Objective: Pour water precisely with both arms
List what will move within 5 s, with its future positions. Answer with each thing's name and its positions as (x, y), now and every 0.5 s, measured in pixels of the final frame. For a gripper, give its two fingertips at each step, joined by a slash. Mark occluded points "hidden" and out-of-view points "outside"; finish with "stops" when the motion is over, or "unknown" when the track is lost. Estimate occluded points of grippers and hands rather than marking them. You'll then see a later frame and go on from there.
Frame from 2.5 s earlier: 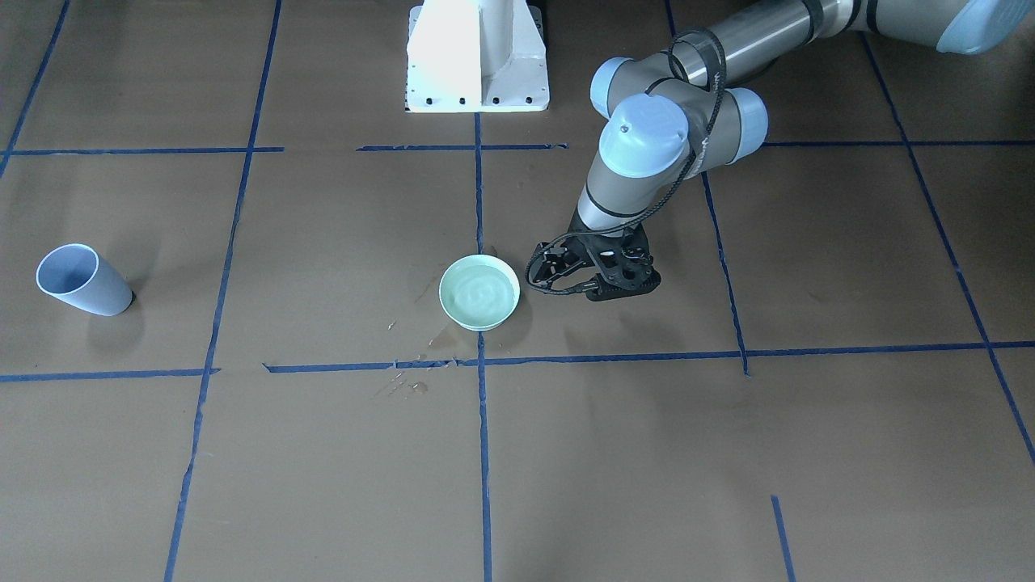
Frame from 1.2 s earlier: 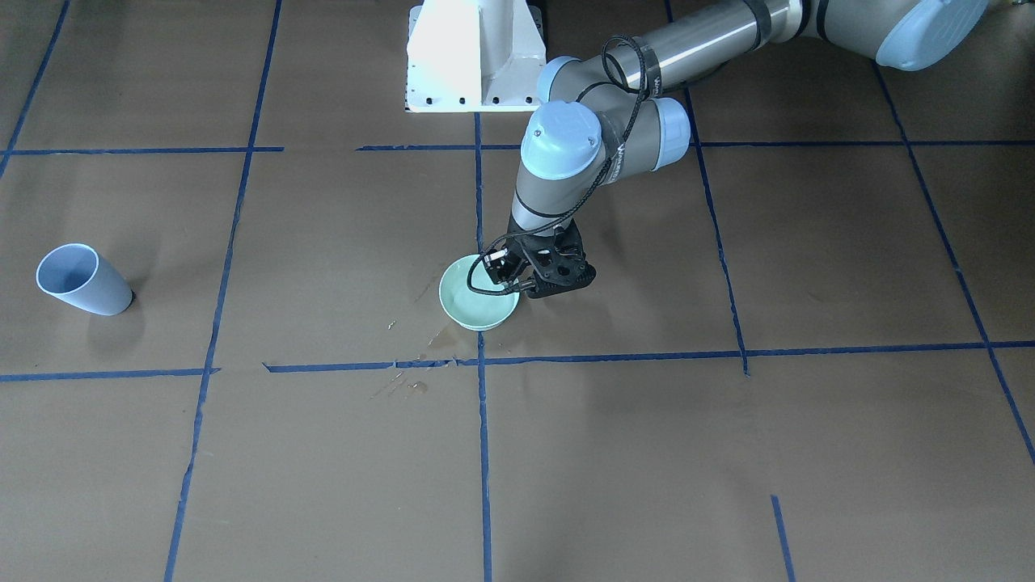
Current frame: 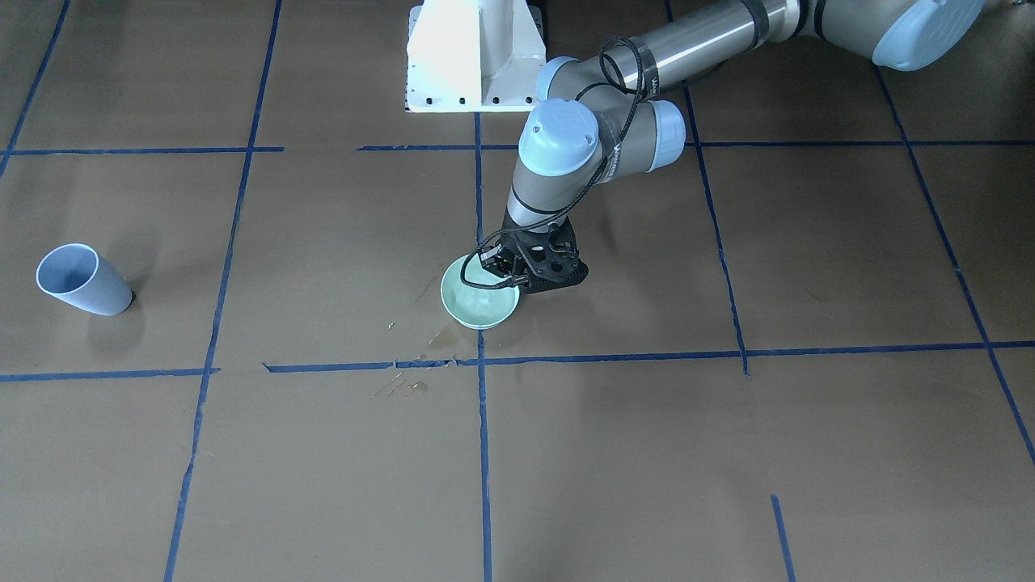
pale green bowl: (480, 291) (497, 292) (514, 293) (531, 294) (584, 290) (644, 286) (661, 288) (665, 289) (671, 288) (688, 281) (741, 254)
robot's left gripper: (511, 282)/(509, 282) (508, 283)/(506, 284) (511, 290)/(509, 291) (552, 289)/(550, 290) (696, 279)/(695, 279) (691, 277)/(690, 277) (692, 284)/(691, 284) (694, 285)/(692, 285) (698, 288)/(696, 288) (713, 278)/(712, 278) (774, 253)/(773, 253)

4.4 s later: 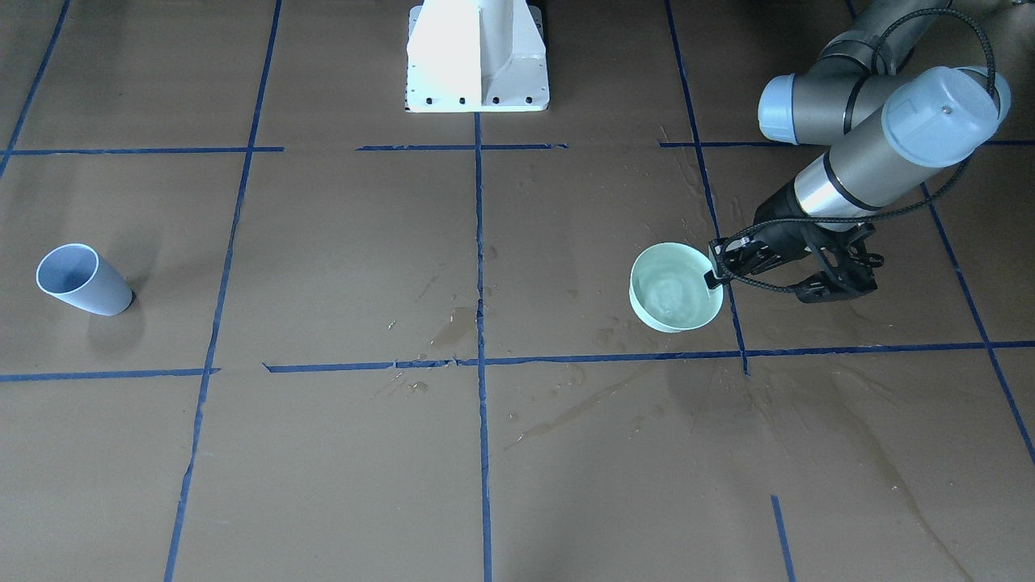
pale green bowl: (676, 288) (728, 257) (789, 248) (840, 244) (850, 252) (848, 254) (842, 254) stops
robot's left gripper: (707, 282)/(705, 282) (756, 258)/(754, 258) (833, 244)/(831, 244) (871, 247)/(869, 246) (880, 255)/(879, 255) (876, 252)/(872, 251) (878, 251)/(863, 248) (936, 255)/(889, 243) outside/(996, 226) outside outside

